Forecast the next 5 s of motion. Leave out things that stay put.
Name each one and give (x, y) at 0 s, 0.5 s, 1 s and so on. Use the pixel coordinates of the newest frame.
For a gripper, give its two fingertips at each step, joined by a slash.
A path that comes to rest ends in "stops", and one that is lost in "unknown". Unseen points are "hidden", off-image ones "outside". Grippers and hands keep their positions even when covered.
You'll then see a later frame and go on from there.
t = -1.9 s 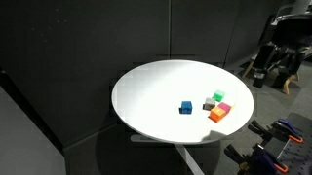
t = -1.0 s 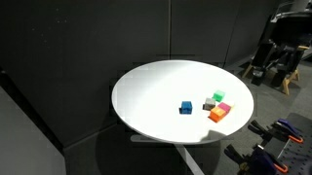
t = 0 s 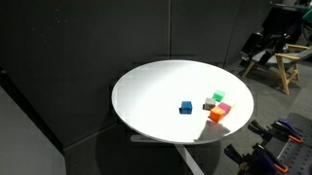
gripper: (261, 65)/(243, 67) (256, 62)/(239, 65) (254, 65)/(238, 67) (253, 69)/(237, 71) (249, 73)/(233, 75) (248, 72)/(232, 74) (248, 72)/(232, 74) (245, 73)/(228, 74) (240, 75)/(224, 76) (235, 77)/(219, 80) (233, 79)/(217, 82)

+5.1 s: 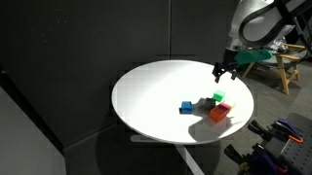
gripper: (233, 79)/(217, 82) (232, 80)/(217, 83) (231, 84)/(217, 88) (231, 88)/(217, 93) (228, 93)/(215, 99) (228, 97)/(215, 103) (228, 97)/(215, 103) (225, 97)/(213, 102) (221, 98)/(208, 104) (218, 103)/(206, 109) (213, 104)/(202, 110)

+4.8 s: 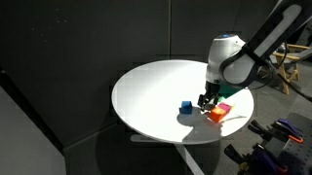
orange cube: (217, 114) (217, 114) (217, 114) (217, 114) (217, 114) (217, 114) (218, 114) (220, 116) (222, 117) (224, 119) (225, 120)
gripper: (215, 104)/(203, 110) (211, 103)/(200, 109) (211, 103)/(200, 109) (211, 104)/(200, 110) (211, 106)/(200, 112) (211, 106)/(200, 112) (212, 107)/(201, 113) (214, 109)/(203, 116) (217, 110)/(206, 117) (219, 112)/(208, 119) (221, 112)/(209, 119)

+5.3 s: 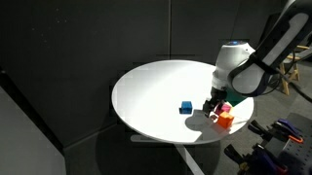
gripper: (219, 109)/(208, 116) (221, 106)/(209, 112) (227, 100)/(214, 105) (233, 94)/(219, 97) (240, 89)/(225, 91) (238, 86)/(224, 87) (237, 86)/(222, 87) (237, 86)/(222, 88) (237, 87)/(222, 89) (238, 88)/(223, 90) (239, 90)/(224, 91)

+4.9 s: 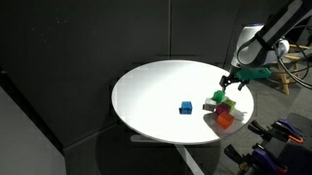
gripper: (239, 90)/(224, 91) (239, 91)/(225, 93) (238, 92)/(223, 93) (236, 93)/(222, 95) (237, 94)/(222, 96) (237, 95)/(222, 97) (237, 96)/(222, 98) (237, 97)/(223, 99) (237, 97)/(223, 99) (239, 98)/(224, 100) (242, 99)/(227, 101)

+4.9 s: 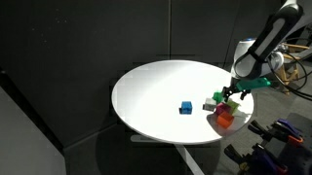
gripper: (241, 99)/(227, 101) (244, 100)/(229, 102) (246, 100)/(230, 102) (247, 100)/(232, 102) (250, 99)/(234, 101) (250, 98)/(234, 100) (248, 94)/(232, 96) (244, 92)/(229, 94) (241, 93)/(226, 95) (239, 94)/(224, 96) (238, 96)/(223, 97)

